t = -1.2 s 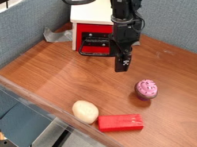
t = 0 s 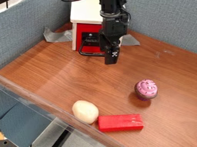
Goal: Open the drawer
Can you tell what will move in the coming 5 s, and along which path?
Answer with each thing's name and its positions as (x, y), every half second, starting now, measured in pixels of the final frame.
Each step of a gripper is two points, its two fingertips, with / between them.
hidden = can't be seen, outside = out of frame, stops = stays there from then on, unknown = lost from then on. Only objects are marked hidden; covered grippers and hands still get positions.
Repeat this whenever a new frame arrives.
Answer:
red drawer with black handle: (97, 34) (97, 34) (97, 34) (97, 34) (97, 35) (97, 36) (97, 39) (97, 42) (98, 45) (99, 48) (100, 50)
black robot gripper: (110, 64)/(104, 51) (106, 65)/(101, 53) (104, 70)/(100, 57) (102, 69)/(100, 63) (102, 68)/(101, 65) (101, 69)/(101, 67) (101, 73)/(100, 71) (101, 77)/(100, 75) (101, 82)/(101, 79) (103, 86)/(102, 83) (104, 89)/(103, 86)

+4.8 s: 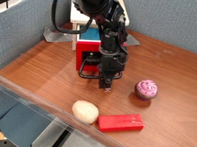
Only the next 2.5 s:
red drawer with black handle: (99, 49) (100, 51) (100, 52) (100, 54) (100, 55) (101, 58)
black robot gripper: (104, 88)/(103, 85) (104, 90)/(103, 87) (104, 93)/(103, 90) (104, 95)/(103, 92) (105, 97)/(104, 94) (106, 103)/(105, 100)

